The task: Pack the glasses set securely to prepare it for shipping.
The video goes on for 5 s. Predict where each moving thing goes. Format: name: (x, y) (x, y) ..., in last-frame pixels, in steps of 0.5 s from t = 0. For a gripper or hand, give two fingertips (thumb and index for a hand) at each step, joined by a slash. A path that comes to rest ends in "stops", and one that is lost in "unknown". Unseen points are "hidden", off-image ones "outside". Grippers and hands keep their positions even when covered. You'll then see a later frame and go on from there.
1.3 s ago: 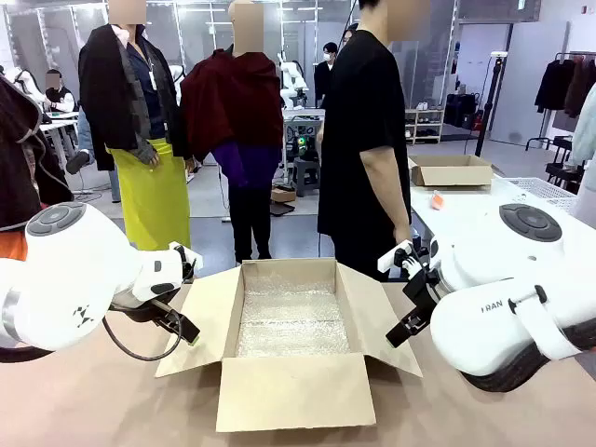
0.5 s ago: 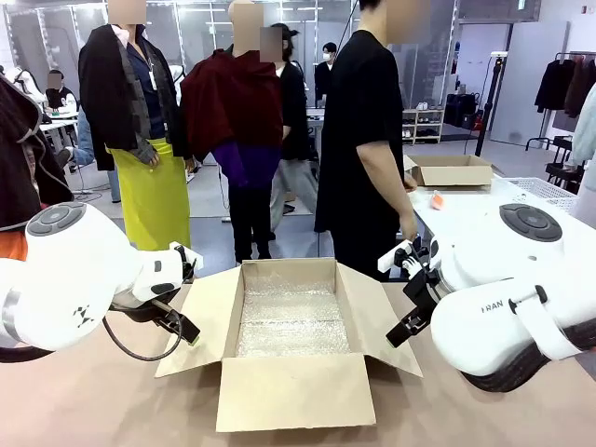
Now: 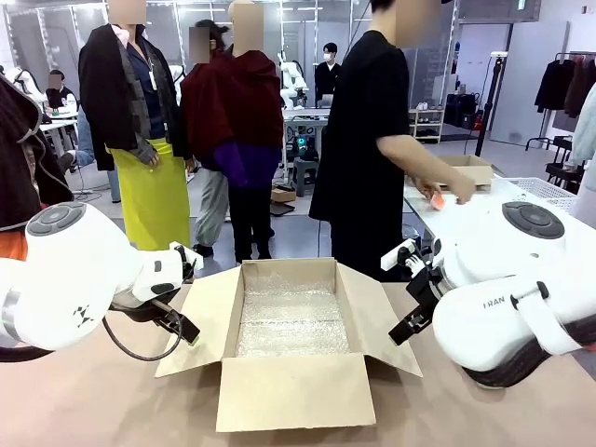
green glasses case: (478, 359) (478, 359) (478, 359) (478, 359) (479, 359) (481, 359) (481, 345) (448, 325) (395, 308) (341, 291) (315, 288)
pink glasses case: (437, 200) (440, 192) (442, 185) (445, 177) (436, 173) hidden hidden hidden hidden hidden hidden
hand on the left: (467, 196)/(461, 204) (467, 187)/(467, 193) (467, 179)/(474, 182) (467, 171)/(481, 171) (443, 167)/(455, 167) (436, 171)/(441, 175) (438, 182)/(441, 188) outside outside outside outside
hand on the right: (430, 197)/(440, 193) (431, 189)/(440, 190) (431, 182)/(441, 187) (431, 174)/(442, 183) (421, 171)/(426, 180) (416, 173)/(421, 181) outside outside outside outside outside
robot's left gripper: (192, 339)/(163, 319) (143, 301)/(129, 271) (107, 284)/(104, 248) (110, 290)/(108, 254) stops
robot's right gripper: (429, 317)/(398, 337) (486, 308)/(450, 322) (498, 331)/(460, 339) (498, 340)/(459, 345) (498, 353)/(459, 356) (486, 358)/(461, 358) (485, 349)/(458, 349) (458, 281)/(439, 289) (363, 270)/(362, 284) (319, 277)/(320, 292) (303, 293)/(303, 307)

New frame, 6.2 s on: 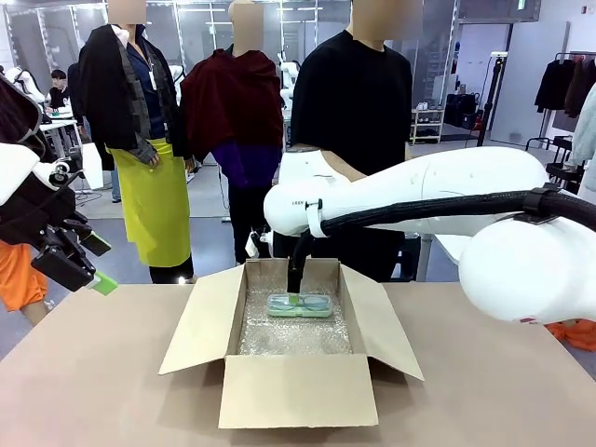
pink glasses case: hidden hidden hidden (418, 214) (435, 277) (474, 331) (482, 343) stops
hand on the left: outside outside outside (435, 207)/(431, 221) (446, 265)/(451, 281) (483, 315)/(498, 335) (486, 285)/(497, 301) (479, 253)/(487, 265) (472, 247)/(480, 258) (450, 242)/(461, 251) (454, 222)/(456, 231)
hand on the right: outside outside outside (432, 204)/(440, 212) (422, 223)/(431, 229) (420, 219)/(430, 225) (418, 207)/(427, 214) (416, 200)/(423, 208) (414, 206)/(421, 215) (413, 201)/(419, 208) (405, 185)/(413, 191)
robot's right gripper: (296, 282)/(293, 302) (297, 287)/(293, 307) (297, 287)/(293, 307) (294, 237)/(283, 255) (345, 222)/(325, 236) (445, 252)/(412, 256) (515, 288)/(470, 289) (528, 294)/(482, 294) (527, 294)/(480, 294) (537, 284)/(492, 290) (537, 270)/(523, 299)

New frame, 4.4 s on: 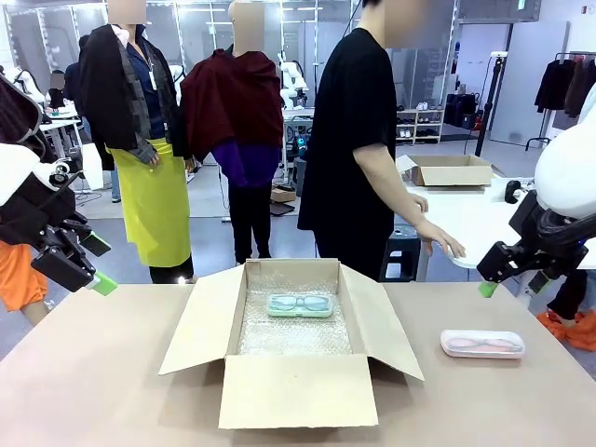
pink glasses case: (482, 344) (482, 344) (482, 344) (482, 344) (482, 344) (482, 344) (482, 344) (482, 344) (482, 342) (483, 336) (485, 309)
open brown cardboard box: (451, 172) (451, 172) (451, 172) (451, 172) (451, 172) (452, 172) (457, 172) (462, 172) (464, 186) (466, 197) (468, 197)
clear bubble wrap sheet: hidden hidden (458, 190) (455, 194) (452, 197) (452, 200) (470, 197) (488, 194) (486, 176) (463, 151) (438, 149)
hand on the left: (451, 246)/(465, 255) (446, 227)/(446, 237) (488, 200)/(497, 210) (486, 204)/(495, 214) (485, 208)/(493, 217) (486, 207)/(494, 216) (498, 189)/(505, 195) (510, 170)/(516, 175) (497, 141)/(501, 147) (475, 112)/(477, 119) (473, 121)/(479, 128)
hand on the right: (416, 204)/(423, 211) (399, 189)/(405, 196) (433, 170)/(442, 174) (446, 169)/(457, 171) (458, 168)/(472, 168) (468, 167)/(484, 166) outside outside outside (427, 176)/(442, 180) (429, 177)/(448, 170)
robot's right gripper: (532, 289)/(486, 291) (542, 271)/(520, 297) (506, 276)/(520, 307) (484, 278)/(501, 303) (478, 279)/(494, 303) (466, 303)/(479, 329) (468, 320)/(480, 348) (465, 330)/(477, 358) (467, 338)/(477, 359) (469, 336)/(478, 355) (475, 301)/(482, 319)

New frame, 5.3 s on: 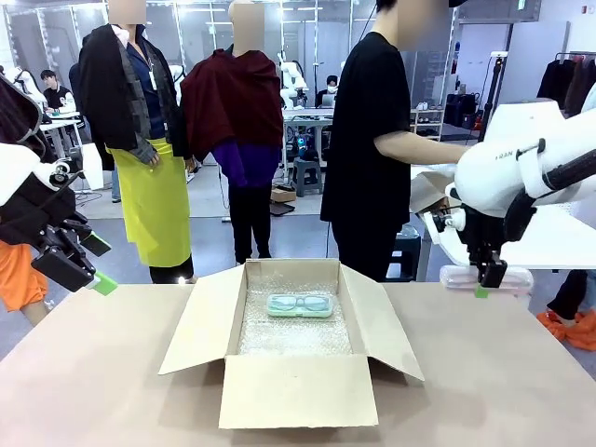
pink glasses case: (486, 279) (426, 268) (332, 277) (321, 299) (309, 321) (300, 340) stops
hand on the left: (495, 156)/(503, 166) outside (476, 184)/(486, 191) outside outside outside outside outside outside (391, 256)/(379, 263) (404, 248)/(394, 255)
robot's right gripper: (470, 275)/(477, 293) (400, 268)/(406, 286) (324, 278)/(324, 296) (301, 299)/(298, 316) (295, 324)/(291, 342) (298, 327)/(292, 354) (298, 323)/(293, 350) (299, 325)/(294, 351) (299, 325)/(294, 352) (299, 325)/(294, 351) (297, 305)/(290, 330)

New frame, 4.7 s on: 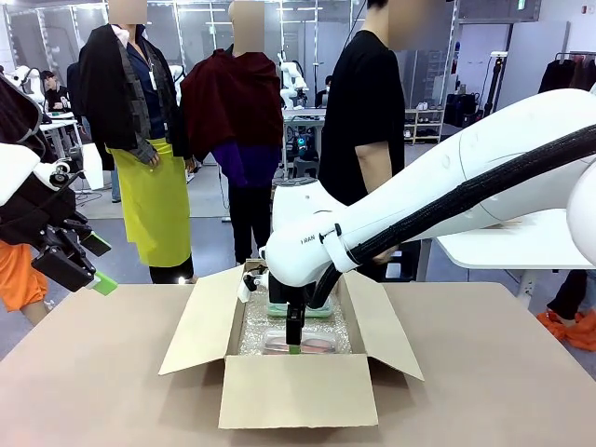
hand on the left: (391, 256)/(379, 263) (413, 243)/(404, 250) (400, 251)/(389, 260) (401, 251)/(391, 259) (402, 250)/(392, 258) (402, 249)/(392, 257) (400, 248)/(391, 256) (398, 247)/(390, 254) (395, 247)/(386, 254) (391, 247)/(383, 253) (390, 244)/(382, 250)
robot's left gripper: (110, 290)/(107, 253) (113, 273)/(104, 243) (134, 264)/(116, 253) (150, 276)/(134, 274) (151, 278)/(134, 275) (150, 281)/(133, 285) (154, 297)/(140, 316) (170, 306)/(160, 330) (184, 309)/(179, 336) (197, 305)/(198, 320) (195, 301)/(196, 304)
robot's right gripper: (299, 325)/(294, 351) (304, 281)/(293, 305) (366, 245)/(345, 263) (466, 227)/(435, 242) (484, 228)/(455, 242) stops

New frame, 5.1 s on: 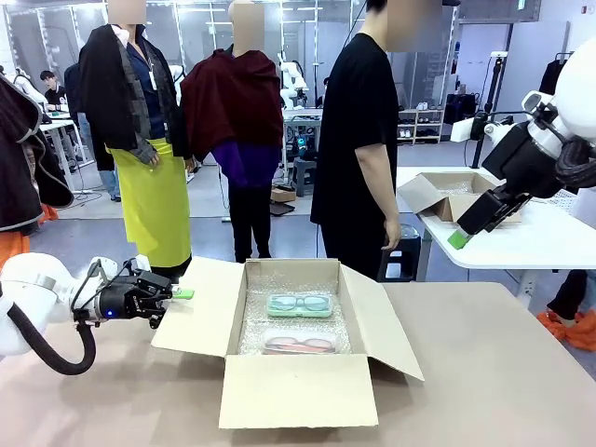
green glasses case: (300, 305) (297, 302) (298, 303) (295, 304) (271, 308) (217, 310) (178, 311) (151, 311) stops
pink glasses case: (300, 343) (297, 338) (299, 338) (295, 340) (265, 348) (204, 352) (160, 353) (127, 353) stops
open cardboard box with bubble wrap lining: (293, 334) (291, 329) (292, 330) (288, 331) (257, 337) (191, 340) (147, 342) (116, 342) stops
open brown cardboard box: (468, 197) (468, 197) (468, 197) (468, 197) (468, 197) (468, 197) (468, 197) (468, 197) (468, 197) (465, 200) (462, 179)
hand on the left: (390, 243)/(382, 250) (391, 241)/(383, 248) (393, 240)/(385, 247) (393, 240)/(385, 247) (393, 240)/(385, 247) (394, 241)/(386, 247) (400, 232)/(392, 239) (408, 217)/(401, 225) (411, 200)/(411, 211) (413, 198)/(410, 207) (423, 183)/(419, 191)
hand on the right: outside outside outside outside outside outside outside (455, 155)/(466, 152) (470, 171)/(484, 170) (464, 175)/(473, 177) (471, 158)/(484, 156)
robot's left gripper: (194, 301)/(194, 301) (194, 301)/(194, 302) (194, 304)/(195, 304) (193, 304)/(193, 305) (157, 312)/(158, 313) (81, 313)/(81, 313) (25, 313)/(25, 314) (5, 311)/(5, 312) (8, 310)/(8, 311) (1, 298)/(8, 326) outside/(6, 325)

